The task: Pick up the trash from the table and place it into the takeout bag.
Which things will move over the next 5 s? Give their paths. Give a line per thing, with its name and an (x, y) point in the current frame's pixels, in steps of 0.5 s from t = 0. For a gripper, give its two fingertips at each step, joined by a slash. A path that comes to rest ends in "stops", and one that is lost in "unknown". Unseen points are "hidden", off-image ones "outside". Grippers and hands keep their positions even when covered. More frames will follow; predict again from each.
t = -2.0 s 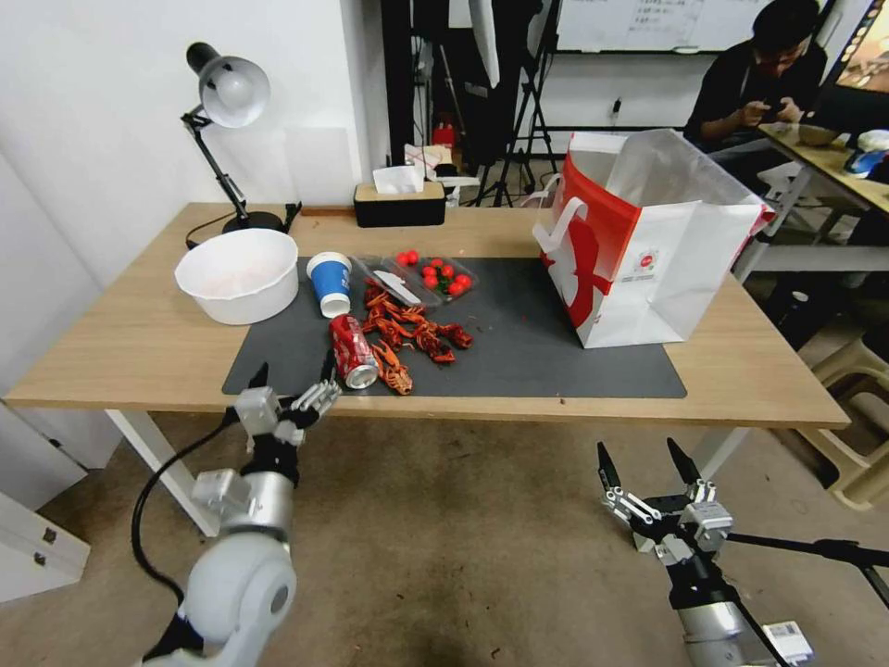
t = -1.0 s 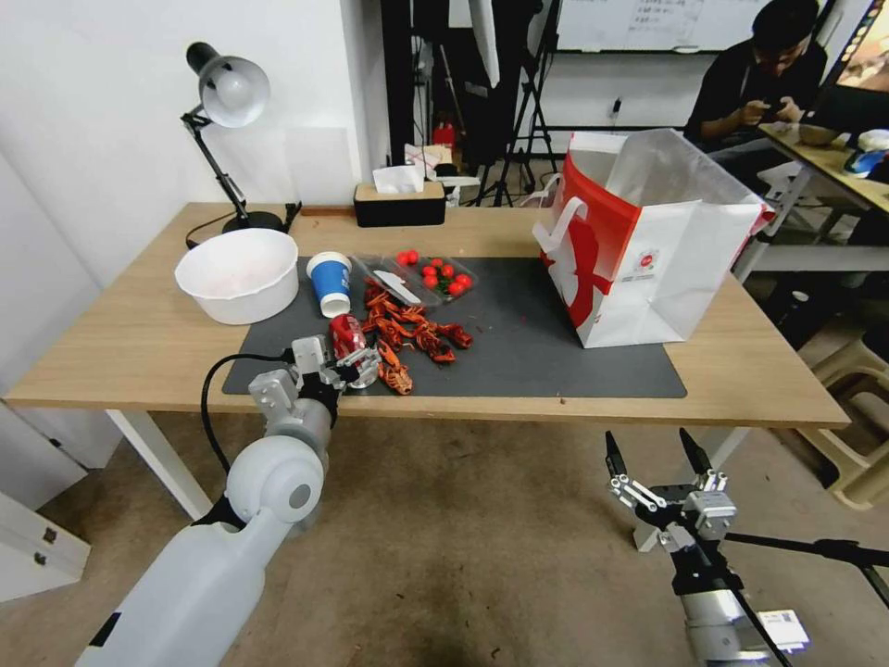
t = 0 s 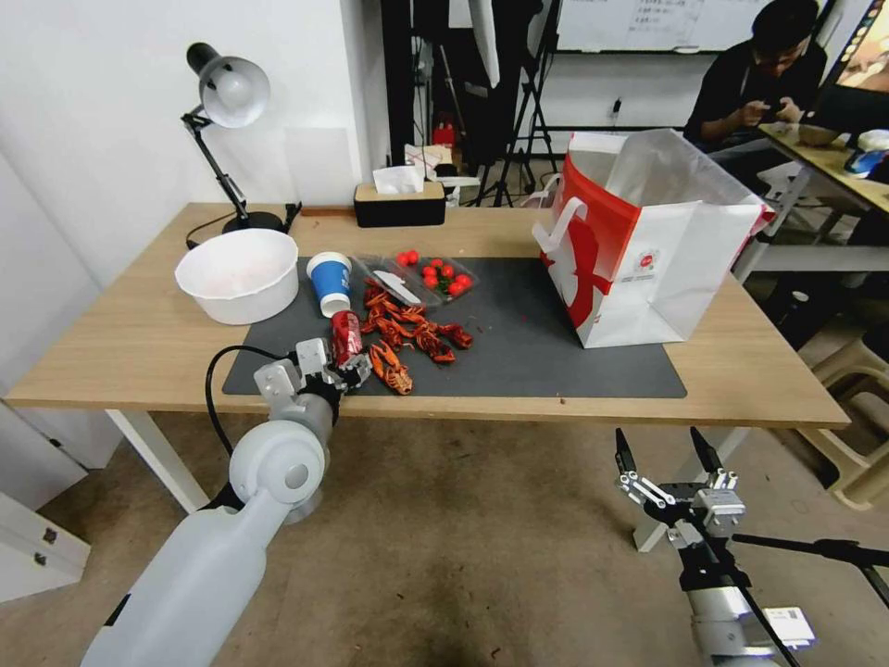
red soda can: (349, 346) (343, 302) (358, 256) (420, 202) (532, 130) (620, 114) (678, 131) hidden hidden hidden hidden
robot's left gripper: (336, 361)/(368, 351) (341, 332)/(353, 328) (346, 281)/(348, 281) (408, 227)/(411, 227) (535, 123)/(538, 123) (609, 111)/(612, 112) (657, 139)/(665, 148) (607, 100)/(645, 135) (453, 131)/(514, 148) (379, 195)/(441, 209) (305, 257)/(371, 263)

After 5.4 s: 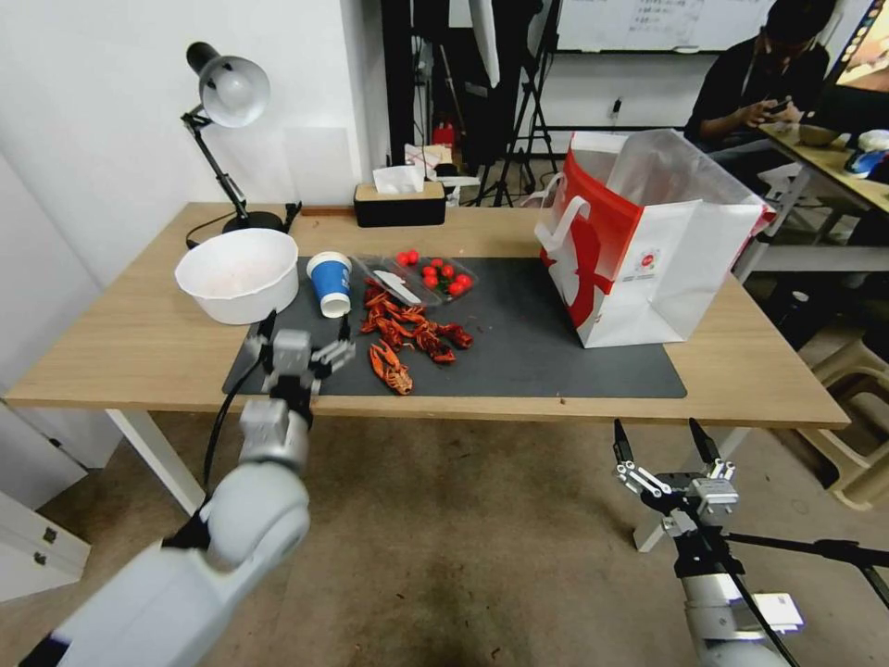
blue and white paper cup: (331, 283) (331, 283) (331, 283) (331, 283) (331, 283) (331, 283) (328, 283) (329, 258) (402, 213) (522, 167) (641, 121)
robot's left gripper: (277, 314)/(345, 318) (270, 372)/(340, 371) (292, 374)/(356, 374) (302, 316)/(361, 317) (308, 303)/(361, 297) (318, 302)/(368, 292) (313, 298)/(346, 290) (329, 282)/(344, 280) (327, 259)/(337, 258) (415, 100)/(427, 101) (655, 100)/(666, 108)

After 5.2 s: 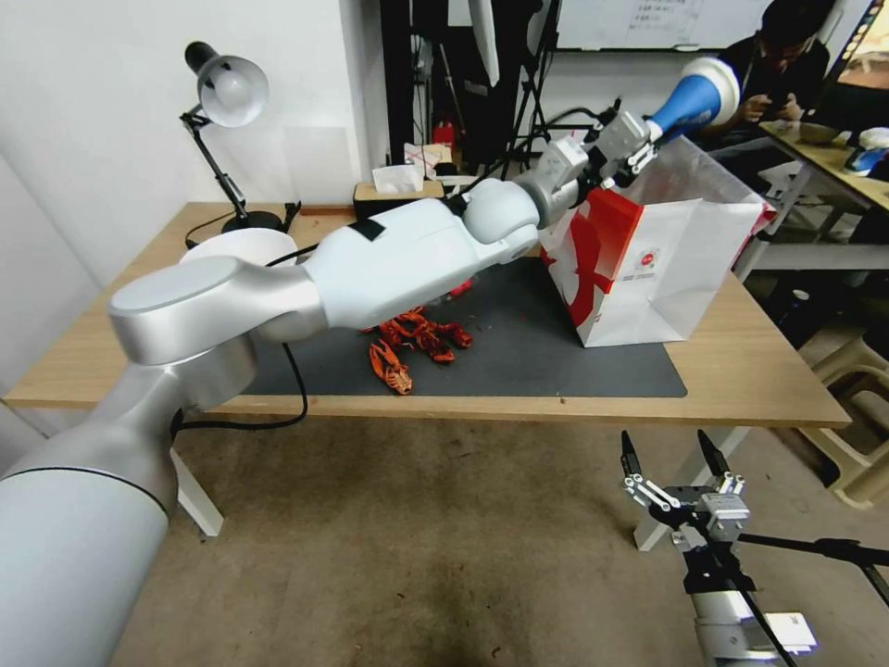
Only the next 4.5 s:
robot's left gripper: (669, 117)/(678, 127) (655, 109)/(675, 143) (609, 80)/(659, 131) (538, 96)/(602, 125) (400, 188)/(464, 197) (302, 279)/(366, 279) (256, 343)/(324, 339) (267, 393)/(335, 394) (264, 422)/(331, 421) (269, 426)/(335, 427)
robot's right gripper: (698, 432)/(624, 434) (705, 437)/(632, 437) (701, 435)/(628, 436) (697, 433)/(624, 435) (701, 430)/(627, 432) (699, 426)/(625, 430) (698, 421)/(624, 425) (692, 413)/(621, 417) (690, 420)/(621, 421) (689, 421)/(620, 422)

